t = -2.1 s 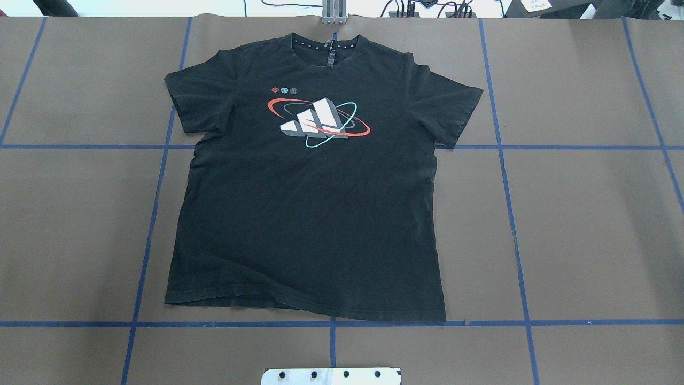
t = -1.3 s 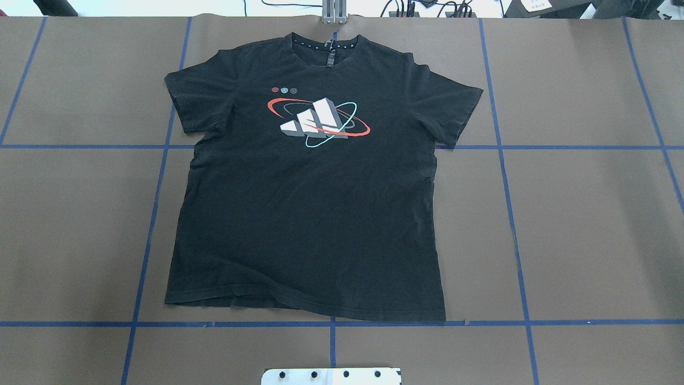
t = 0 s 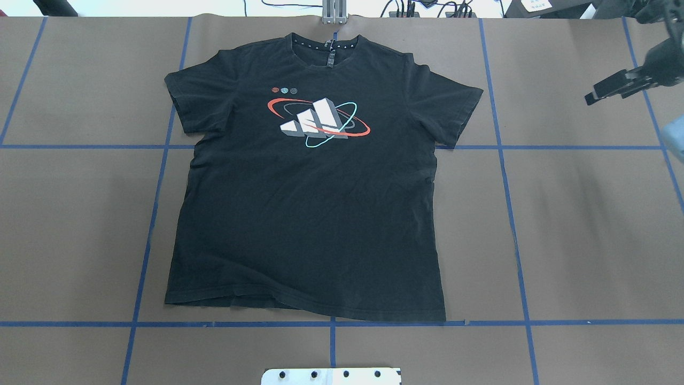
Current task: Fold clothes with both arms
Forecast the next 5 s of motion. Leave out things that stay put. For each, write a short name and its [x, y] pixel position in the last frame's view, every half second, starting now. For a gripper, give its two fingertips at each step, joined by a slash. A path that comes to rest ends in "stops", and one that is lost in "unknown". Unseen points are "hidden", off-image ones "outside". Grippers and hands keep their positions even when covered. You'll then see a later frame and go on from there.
robot's left gripper: outside outside/[24, 56] outside/[32, 52] outside/[33, 52] stops
robot's right gripper: [561, 100]/[592, 92] [493, 91]/[524, 81] [469, 88]/[498, 76] [462, 97]/[488, 86] [466, 100]/[487, 91] [469, 99]/[483, 93] [470, 94]/[476, 92] [463, 84]/[463, 83] [409, 86]/[410, 86] [358, 84]/[358, 84] [360, 79]/[361, 79]

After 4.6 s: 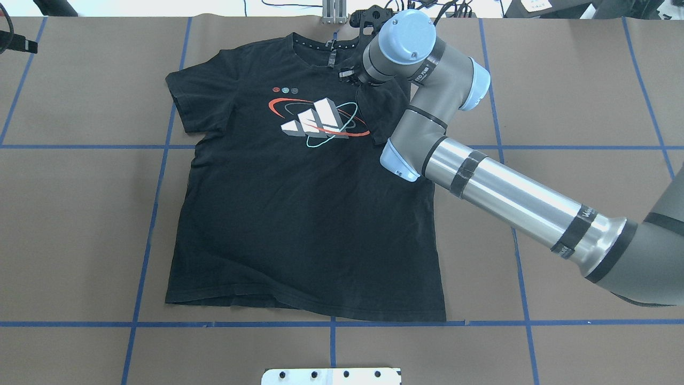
robot's left gripper: outside/[35, 48] outside/[37, 47] [54, 44]/[89, 45] [125, 57]/[157, 55] [154, 74]/[183, 73] [163, 80]/[188, 79] [164, 81]/[186, 81] [166, 79]/[185, 79] [169, 78]/[186, 77] [175, 77]/[183, 77] [185, 67]/[185, 67]
robot's right gripper: [358, 82]/[358, 82] [360, 79]/[360, 79] [325, 73]/[349, 76] [324, 81]/[364, 87] [345, 90]/[385, 97] [351, 85]/[391, 93] [353, 84]/[392, 92] stops

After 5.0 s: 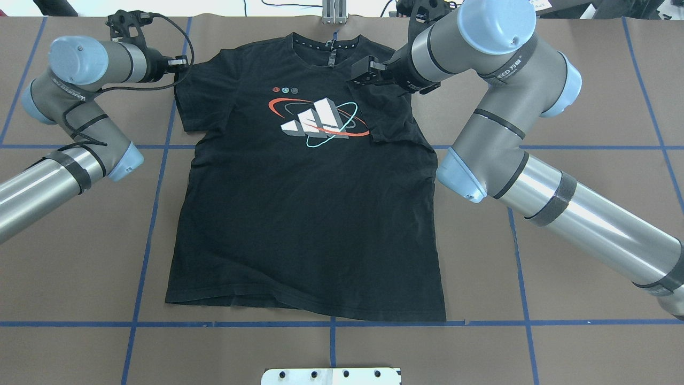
robot's left gripper: [186, 67]/[186, 67] [222, 65]/[222, 65] [276, 59]/[276, 59] [299, 63]/[300, 62] [284, 66]/[307, 55] [249, 83]/[279, 67] [187, 120]/[217, 104] [145, 145]/[173, 131] [140, 147]/[167, 133] stops
robot's right gripper: [357, 85]/[396, 92] [358, 87]/[398, 94] [364, 89]/[403, 96] [371, 89]/[410, 96] [372, 90]/[411, 97] [381, 103]/[419, 112] [401, 156]/[438, 168] [424, 234]/[459, 242] [425, 292]/[460, 296] [420, 313]/[455, 315] [419, 320]/[451, 321]

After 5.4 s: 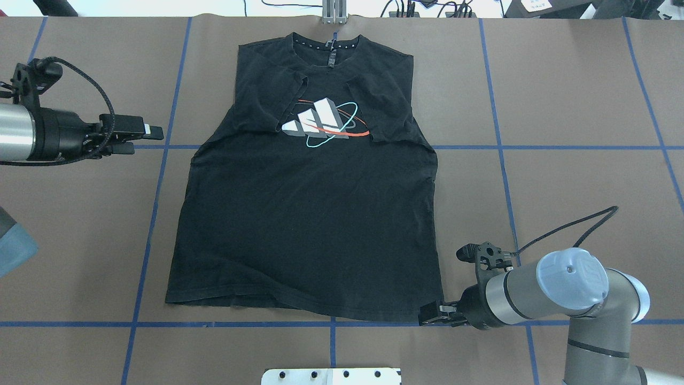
robot's left gripper: [136, 147]/[162, 134] [135, 147]/[162, 134] [135, 147]/[161, 134] [135, 147]/[162, 134] [135, 146]/[162, 133] [135, 146]/[161, 133] [115, 161]/[142, 147] [105, 205]/[132, 193] [140, 249]/[166, 234] [159, 278]/[187, 264] [161, 289]/[190, 276]
robot's right gripper: [421, 322]/[450, 323] [423, 322]/[450, 324] [428, 320]/[441, 320] [431, 319]/[438, 319] [432, 318]/[440, 319] [435, 319]/[436, 319] [429, 318]/[430, 318] [419, 316]/[420, 316] [414, 312]/[415, 312] [414, 308]/[415, 308] [413, 305]/[413, 306]

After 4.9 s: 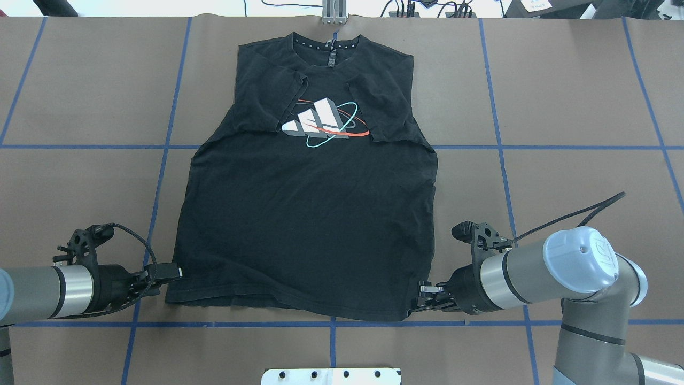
black printed T-shirt: [312, 186] [312, 186] [312, 186] [312, 186] [312, 186] [312, 186] [312, 186] [312, 186] [311, 189] [316, 215] [328, 247]
robot's left gripper: [161, 287]/[190, 274] [163, 295]/[193, 282] [166, 298]/[196, 285] [166, 302]/[196, 289] [166, 303]/[196, 291] [171, 302]/[195, 293] [178, 300]/[190, 295] [184, 299]/[185, 299] [178, 306]/[179, 306] [180, 335]/[181, 334] [176, 377]/[177, 376]
robot's right gripper: [413, 306]/[414, 306] [413, 303]/[414, 303] [414, 302]/[415, 302] [414, 301]/[415, 301] [414, 301]/[415, 301] [415, 299]/[416, 300] [416, 299]/[417, 299] [416, 299]/[417, 300] [423, 305]/[424, 306] [453, 346]/[454, 346] [491, 382]/[492, 382]

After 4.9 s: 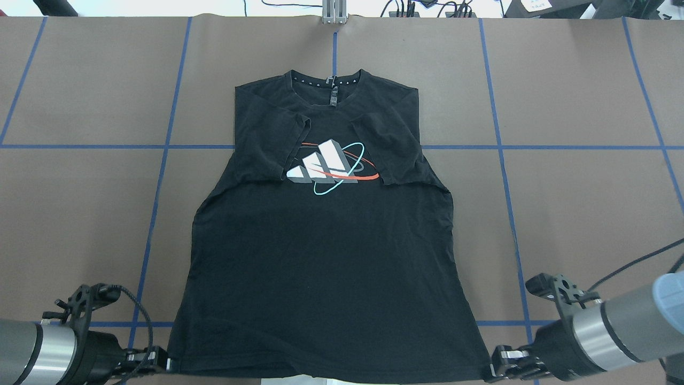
black printed T-shirt: [326, 242] [331, 255] [327, 237] [325, 210] [323, 188] [319, 180] [319, 173] [320, 168] [319, 164] stops
robot's left gripper: [179, 364]/[180, 363] outside [185, 321]/[186, 320] [170, 259]/[171, 259] [152, 236]/[153, 235] [157, 179]/[158, 179] [177, 131]/[178, 131] [193, 112]/[194, 111] [193, 109]/[194, 109] [193, 110]/[194, 109] [205, 102]/[205, 101]
robot's right gripper: [482, 375]/[482, 375] outside [456, 321]/[457, 321] [458, 224]/[459, 225] [480, 161]/[481, 162] [465, 135]/[466, 136] [464, 118]/[465, 119] [456, 107]/[456, 108] [450, 107]/[450, 107] [447, 102]/[447, 103] [436, 94]/[437, 94]

